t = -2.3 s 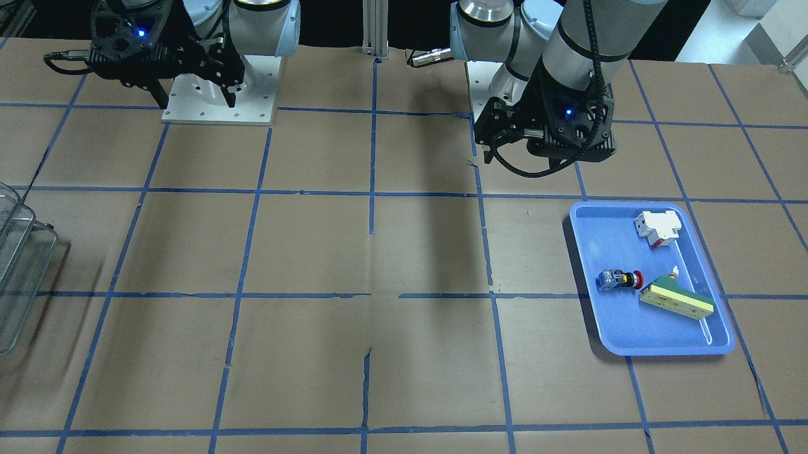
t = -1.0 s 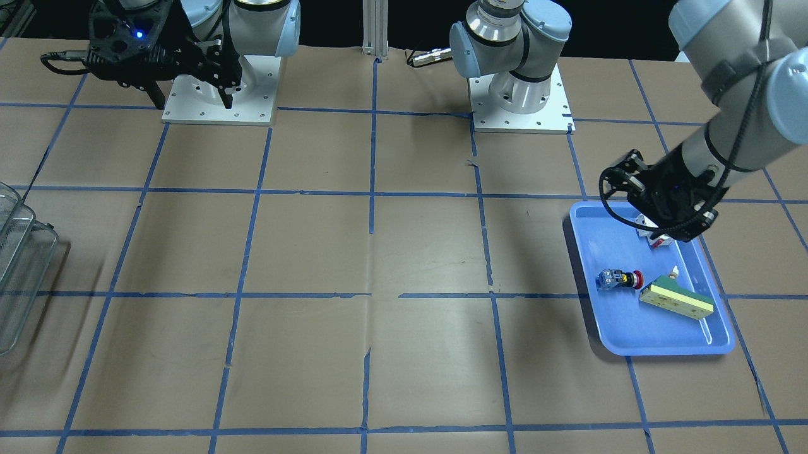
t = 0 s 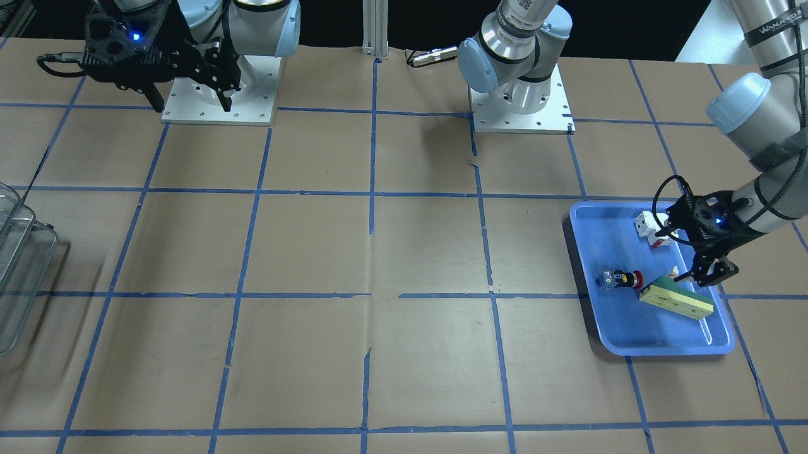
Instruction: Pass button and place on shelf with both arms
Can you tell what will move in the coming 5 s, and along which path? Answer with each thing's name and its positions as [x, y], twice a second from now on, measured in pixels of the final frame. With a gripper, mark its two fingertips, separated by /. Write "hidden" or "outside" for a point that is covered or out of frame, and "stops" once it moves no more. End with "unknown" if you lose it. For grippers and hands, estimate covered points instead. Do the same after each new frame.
red-capped push button: [620, 279] [620, 279] [620, 279] [621, 279] [623, 279] [623, 278] [562, 264] [502, 249] [440, 228] [374, 192] [324, 167]
robot's left gripper: [675, 278]/[658, 238] [658, 289]/[650, 250] [641, 294]/[635, 258] [635, 294]/[629, 260] [631, 288]/[627, 267] [632, 286]/[630, 269] [613, 282]/[611, 263] [543, 269]/[542, 249] [443, 238]/[445, 216] [365, 193]/[369, 171] [339, 175]/[343, 153]
robot's right gripper: [226, 109]/[165, 109] [226, 109]/[164, 109] [226, 109]/[164, 109] [226, 109]/[164, 109] [226, 109]/[165, 109] [226, 113]/[165, 113] [217, 120]/[153, 129] [210, 117]/[152, 147] [220, 122]/[177, 165] [241, 125]/[209, 174] [252, 144]/[228, 196]

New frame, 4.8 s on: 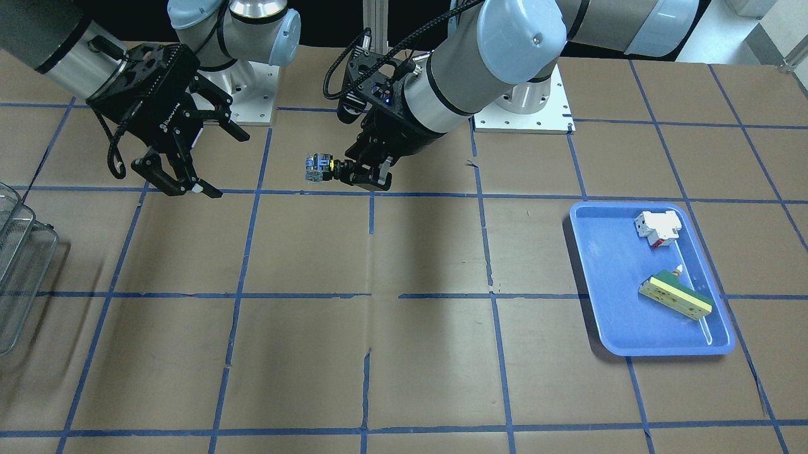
red-capped push button: [331, 168] [310, 165] [290, 162] [279, 159] [275, 158] [255, 165] [222, 179] [193, 190] hidden hidden hidden
robot's left gripper: [347, 180]/[350, 158] [328, 176]/[331, 154] [303, 173]/[306, 152] [295, 170]/[299, 148] [293, 169]/[297, 147] [294, 165]/[297, 138] [330, 173]/[328, 121] [443, 173]/[420, 122] [534, 177]/[484, 142] [567, 162]/[506, 151] [571, 154]/[509, 150]
robot's right gripper: [246, 140]/[220, 191] [264, 143]/[243, 196] [273, 138]/[253, 192] [276, 136]/[257, 189] [278, 152]/[268, 179] [277, 155]/[268, 180] [263, 161]/[256, 181] [191, 176]/[179, 195] [60, 185]/[40, 202] outside outside

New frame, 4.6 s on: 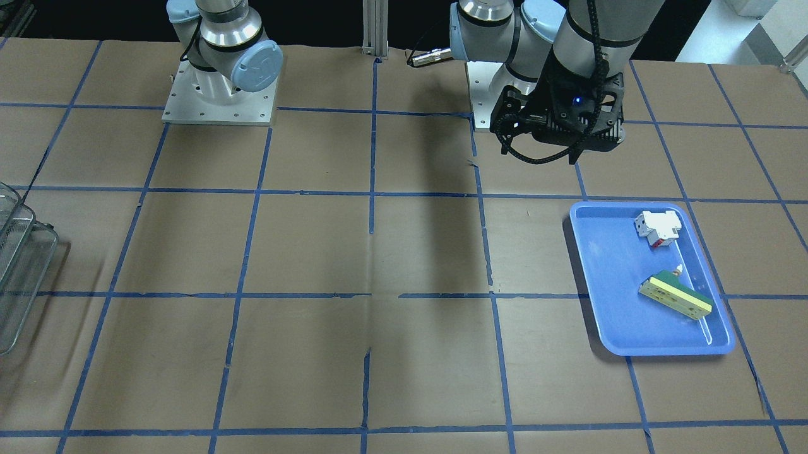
robot's right gripper: outside outside outside outside outside [31, 157]/outside [179, 146]/[117, 139] [248, 125]/[188, 118] [240, 118]/[183, 110] [227, 114]/[171, 104] [227, 115]/[170, 104]

